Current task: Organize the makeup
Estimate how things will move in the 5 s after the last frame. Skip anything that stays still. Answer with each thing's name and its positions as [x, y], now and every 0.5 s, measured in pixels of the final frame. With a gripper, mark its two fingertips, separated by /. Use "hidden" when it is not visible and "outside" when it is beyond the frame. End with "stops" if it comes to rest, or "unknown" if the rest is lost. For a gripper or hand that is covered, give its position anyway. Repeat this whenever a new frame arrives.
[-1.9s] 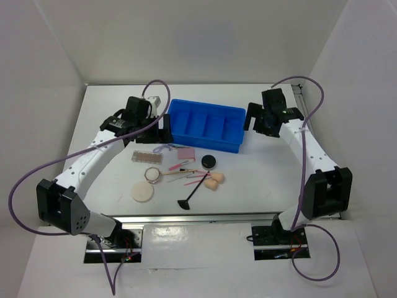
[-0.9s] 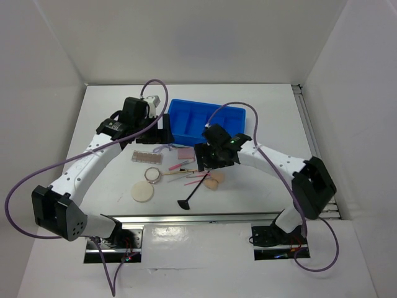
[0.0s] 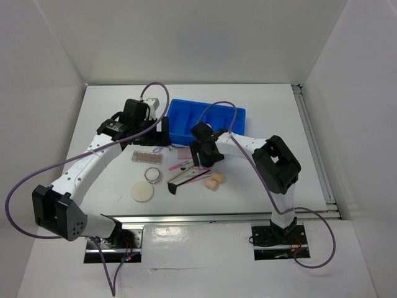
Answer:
round black jar: [207, 163] [204, 154] [200, 121] [197, 118] [195, 121] stops
clear powder compact: [152, 174] [152, 174] [152, 174] [152, 174] [152, 174] [152, 174] [152, 174] [152, 174] [152, 174] [158, 149] [184, 123]
left gripper: [152, 145]/[169, 145] [152, 145]/[169, 145] [147, 145]/[164, 144] [141, 152]/[159, 151] [139, 164]/[160, 162] [139, 175]/[163, 173] [139, 176]/[163, 173] [141, 175]/[163, 173] [143, 174]/[161, 173] [149, 146]/[166, 144] [175, 121]/[190, 118]
right gripper: [197, 166]/[213, 164] [195, 157]/[211, 155] [192, 124]/[208, 123] [188, 114]/[207, 113] [205, 116]/[223, 116] [230, 119]/[246, 121] [231, 120]/[247, 122] [231, 120]/[247, 123] [230, 121]/[246, 123] [230, 121]/[246, 123] [238, 123]/[254, 126]

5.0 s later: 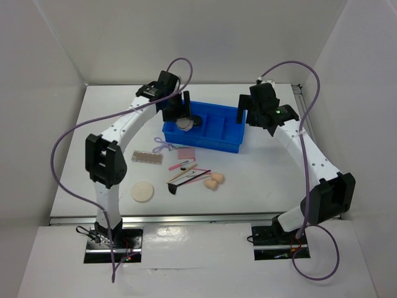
clear powder compact: [184, 123] [193, 125] [193, 128] [194, 132] stops
beige makeup sponge: [218, 178] [218, 178] [218, 178] [218, 178] [218, 178] [218, 178] [215, 177] [220, 149] [217, 130] stops
left gripper: [176, 120]/[190, 118] [186, 123]/[201, 122] [185, 126]/[200, 125] [184, 120]/[200, 119] [159, 131]/[174, 130] [149, 141]/[164, 139] [148, 143]/[163, 141] [149, 142]/[164, 140] [146, 148]/[161, 146] [144, 152]/[159, 150] [139, 176]/[155, 173]
right gripper: [238, 123]/[254, 126] [250, 125]/[265, 129] [250, 127]/[266, 130] [249, 128]/[265, 132] [229, 159]/[246, 159] [213, 174]/[231, 174] [217, 177]/[224, 176] [221, 149]/[228, 150] [217, 128]/[225, 129] [218, 122]/[229, 123] [213, 167]/[229, 166]

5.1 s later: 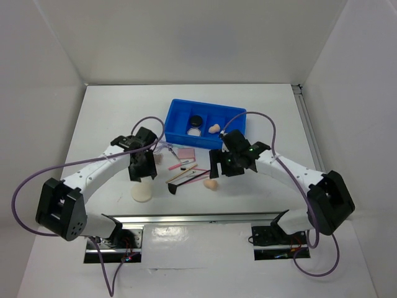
beige makeup sponge: [211, 184] [210, 184] [205, 143] [211, 124] [212, 124] [212, 124] [213, 124] [213, 124] [213, 124] [214, 124] hidden
round cream powder puff: [142, 192] [142, 192] [142, 192] [142, 192] [142, 192] [148, 172] [165, 147] [207, 127] [219, 125] [212, 128] [213, 128]
left gripper: [138, 181]/[154, 178] [136, 186]/[153, 182] [136, 187]/[154, 183] [137, 188]/[154, 184] [139, 189]/[155, 185] [143, 171]/[157, 168] [159, 147]/[170, 145] [203, 127]/[211, 126] [215, 125]/[223, 124] [208, 128]/[217, 128] [205, 127]/[221, 127]
right gripper: [212, 178]/[229, 176] [210, 187]/[217, 186] [207, 146]/[215, 148] [212, 128]/[218, 129] [210, 122]/[223, 123] [218, 125]/[233, 127] [229, 129]/[243, 132] [242, 131]/[255, 136] [247, 136]/[260, 141] [246, 139]/[259, 144] [246, 140]/[259, 145]

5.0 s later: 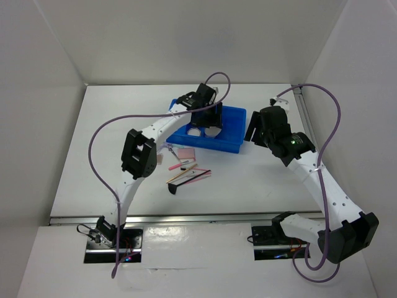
brown eyeshadow palette: [147, 157] [147, 157] [147, 157] [146, 157] [142, 158] [140, 155] [156, 129] [182, 126] [195, 125] stops
left gripper: [205, 127]/[221, 127] [178, 118]/[194, 115] [130, 156]/[150, 144] [134, 162]/[149, 150] [132, 161]/[145, 151] [131, 156]/[142, 149] [148, 125]/[161, 122] [175, 120]/[188, 121] [187, 116]/[205, 119] [172, 113]/[184, 113] [132, 140]/[145, 137]
right gripper: [246, 140]/[259, 145] [244, 140]/[257, 145] [240, 140]/[253, 145] [239, 141]/[252, 145] [239, 141]/[252, 145] [239, 141]/[252, 145] [238, 141]/[251, 145] [240, 140]/[253, 144] [240, 140]/[253, 144] [225, 149]/[237, 151] [191, 178]/[205, 177]

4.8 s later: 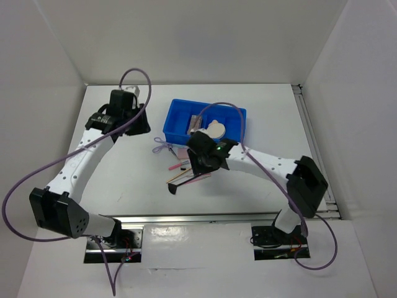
black fan brush: [187, 181] [187, 181] [187, 180] [187, 178] [187, 176] [187, 175] [186, 174] [188, 173] [196, 177] [199, 180] [195, 179]
thin pink brush: [198, 180] [198, 180] [198, 178] [197, 176] [197, 174] [197, 173] [196, 170] [194, 168] [200, 171] [210, 174] [215, 177]
pink brow comb brush: [195, 169] [195, 169] [195, 169] [195, 169] [195, 169] [195, 168] [195, 167] [190, 159] stops
left gripper: [135, 134]/[149, 131] [127, 149]/[140, 145] [127, 149]/[140, 145] [127, 149]/[140, 145] [128, 149]/[141, 145] stops
right gripper: [194, 175]/[207, 173] [187, 182]/[202, 182] [188, 180]/[202, 180] [189, 178]/[203, 178] [189, 176]/[203, 176] [187, 174]/[201, 175] [183, 172]/[195, 174] [185, 170]/[193, 172] [192, 173]/[199, 174] [196, 177]/[201, 177] [193, 178]/[198, 178]

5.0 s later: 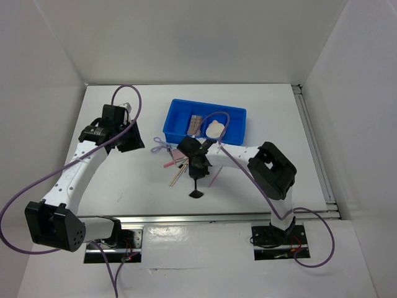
black fan brush: [195, 179] [206, 141] [238, 121] [239, 122] stops
thin pink brush: [215, 177] [215, 177] [215, 177] [215, 177] [215, 177] [215, 177] [215, 177] [216, 177] [217, 167] [225, 145] [231, 128]
left gripper: [130, 150]/[143, 147] [130, 151]/[144, 147] [130, 151]/[144, 147] [130, 151]/[144, 147] [130, 151]/[144, 147] [130, 151]/[144, 148] [131, 152]/[144, 149] [132, 153]/[145, 150] [133, 155]/[147, 153] [144, 162]/[159, 162] [153, 167]/[168, 168]
right gripper: [193, 178]/[198, 178] [204, 139]/[209, 139] [236, 118]/[241, 118] [238, 128]/[245, 129] [239, 139]/[247, 141] [223, 153]/[234, 154] [214, 171]/[226, 173] [213, 177]/[221, 178] [214, 168]/[219, 168] [222, 143]/[228, 143] [228, 120]/[237, 122]

